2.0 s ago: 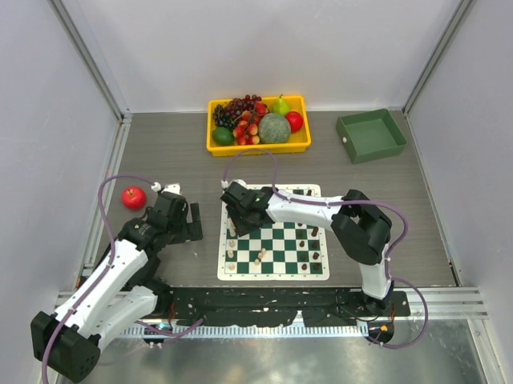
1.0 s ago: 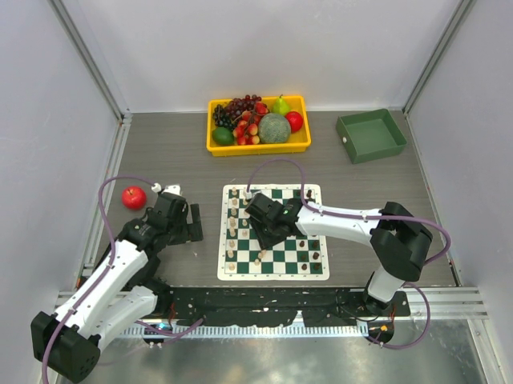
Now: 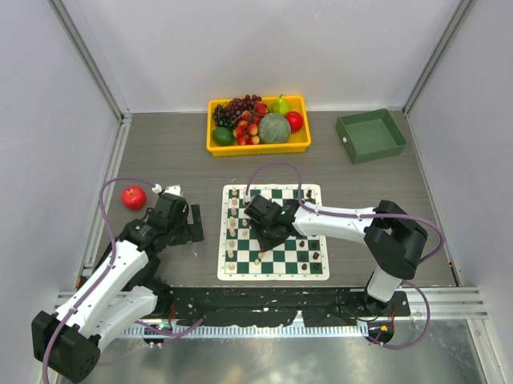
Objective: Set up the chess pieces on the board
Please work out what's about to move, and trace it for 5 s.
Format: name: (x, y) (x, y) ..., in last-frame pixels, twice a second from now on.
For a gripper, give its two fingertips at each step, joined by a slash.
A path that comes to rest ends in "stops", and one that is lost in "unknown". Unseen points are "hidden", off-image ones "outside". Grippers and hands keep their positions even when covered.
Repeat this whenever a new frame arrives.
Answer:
light wooden pawn: (264, 251) hidden hidden hidden hidden hidden hidden (244, 245) stops
robot's right gripper: (262, 250)/(267, 247) (261, 241)/(264, 240) (251, 241)/(254, 240) (246, 242)/(249, 240) (243, 243)/(246, 241) (241, 245)/(246, 242) (239, 244)/(247, 239) (256, 248)/(264, 243) (256, 254)/(264, 249) stops

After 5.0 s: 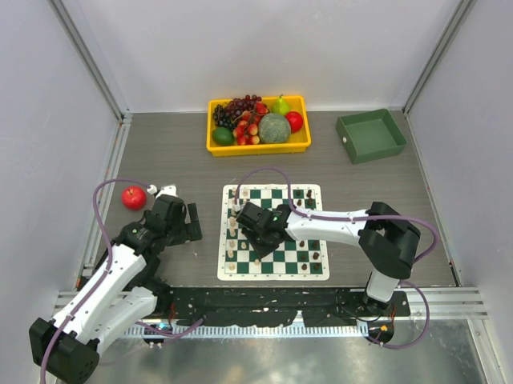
robot's left gripper: (170, 236)/(198, 231) (170, 236)/(198, 231) (169, 236)/(198, 231) (163, 237)/(192, 231) (157, 239)/(185, 230) (151, 240)/(180, 229) stops
robot's right gripper: (258, 256)/(263, 253) (261, 251)/(264, 249) (252, 249)/(255, 247) (246, 253)/(249, 251) (243, 253)/(246, 251) (242, 255)/(245, 253) (241, 257)/(246, 253) (240, 255)/(250, 247) (248, 258)/(258, 251) (252, 261)/(259, 255) (254, 263)/(259, 259)

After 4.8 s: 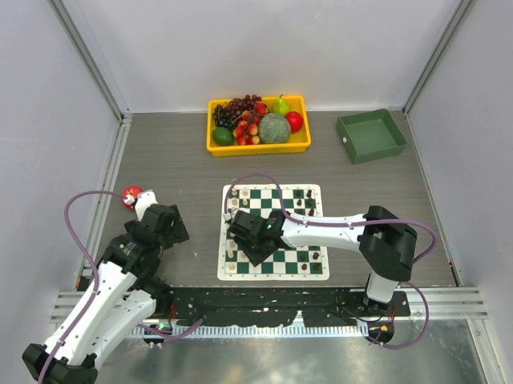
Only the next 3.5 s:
robot's right gripper: (253, 262)/(259, 258) (255, 263)/(258, 260) (250, 267)/(253, 265) (242, 265)/(244, 263) (242, 268)/(245, 265) (240, 270)/(246, 263) (238, 260)/(248, 250) (251, 238)/(264, 230)

